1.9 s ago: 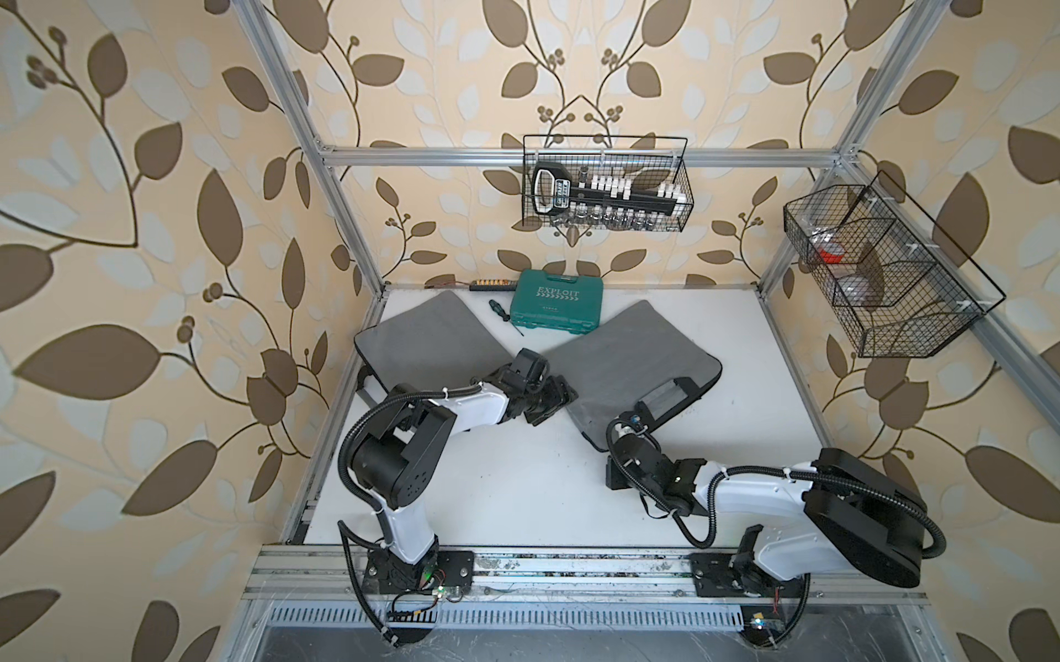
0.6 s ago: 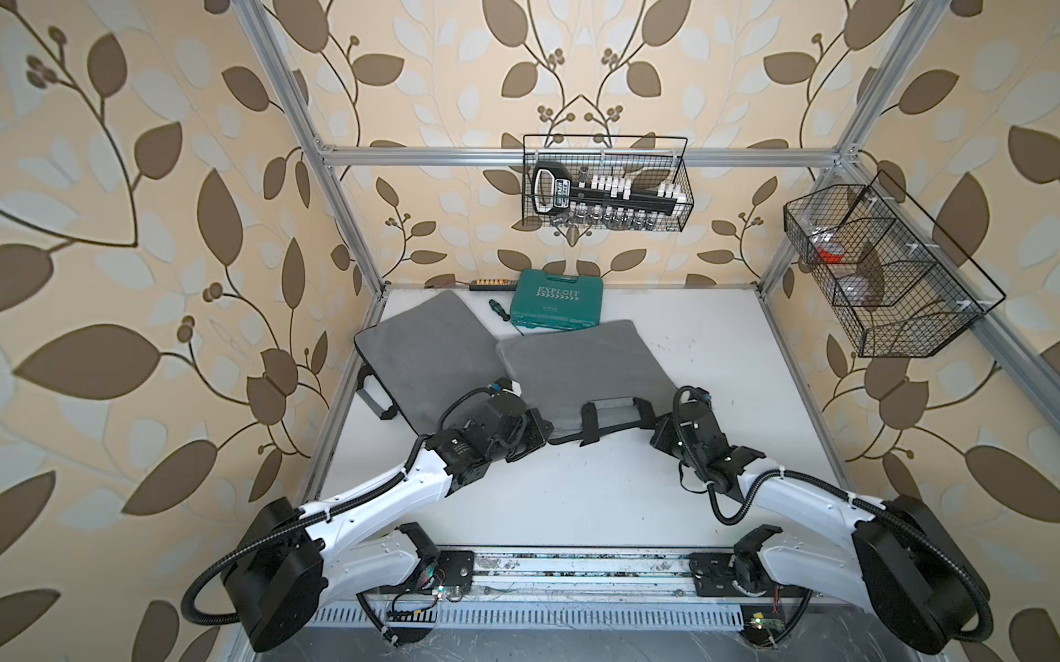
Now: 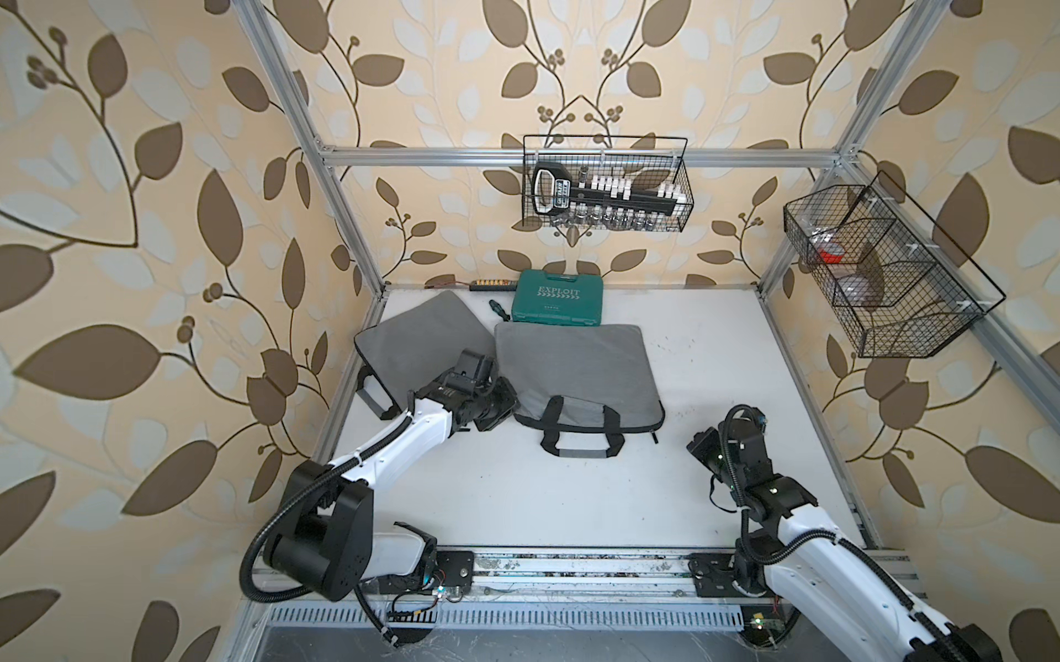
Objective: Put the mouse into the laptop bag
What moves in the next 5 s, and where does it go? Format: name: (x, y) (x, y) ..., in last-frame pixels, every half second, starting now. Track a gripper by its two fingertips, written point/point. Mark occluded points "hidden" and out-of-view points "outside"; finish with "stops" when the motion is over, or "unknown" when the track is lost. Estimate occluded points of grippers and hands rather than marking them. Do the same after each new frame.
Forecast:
grey laptop bag with black handles: (578, 379) (588, 371) (588, 371) (588, 371) (586, 375) (582, 389) (577, 403) stops
robot's left gripper: (517, 405)/(518, 404) (528, 389)/(530, 387) (528, 390)/(530, 389) (527, 390)/(529, 388) (530, 388)/(532, 386) (555, 374)/(584, 360) (486, 403)/(520, 379) (544, 482)/(576, 466) (567, 478)/(571, 476) (568, 473)/(569, 472) (555, 480)/(576, 466)
robot's right gripper: (696, 435)/(697, 436) (667, 442)/(684, 453) (641, 425)/(659, 433) (651, 429)/(652, 429) (650, 436)/(651, 436) (630, 474)/(631, 474) (594, 497)/(595, 497) (573, 513)/(574, 512) (576, 516)/(577, 515) (595, 515)/(596, 514) (601, 518)/(602, 517)

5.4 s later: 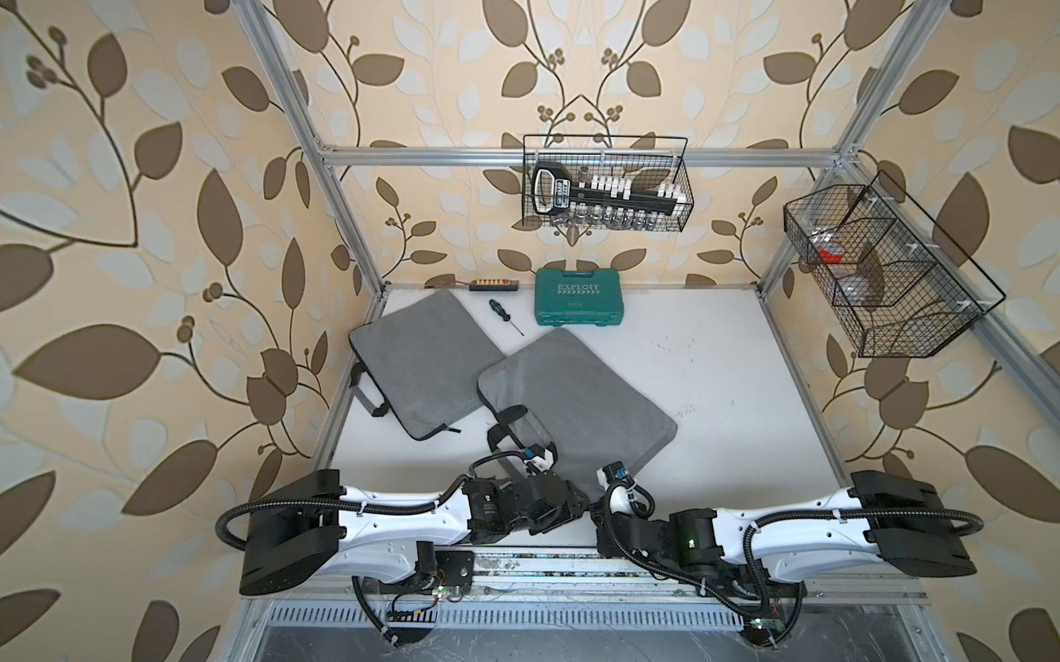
grey laptop bag with black handles: (575, 409) (575, 409) (576, 409) (573, 410) (571, 413) (571, 414) (583, 414) (613, 415) (623, 402) stops
robot's left gripper: (568, 507)/(587, 498) (563, 497)/(586, 487) (575, 481)/(577, 480) (569, 476)/(570, 475) (562, 481)/(564, 480) (561, 484)/(562, 483) (562, 488)/(564, 487) (575, 473)/(603, 467) (474, 378)/(518, 364) (410, 399)/(451, 391) (416, 390)/(456, 383)
robot's right gripper: (592, 515)/(593, 515) (594, 517)/(596, 517) (599, 517)/(600, 517) (612, 500)/(613, 500) (645, 435)/(679, 452) (646, 425)/(673, 441) (664, 436)/(665, 437) (690, 449)/(701, 460) (695, 372)/(738, 389) (721, 374)/(759, 389) (706, 366)/(750, 380)

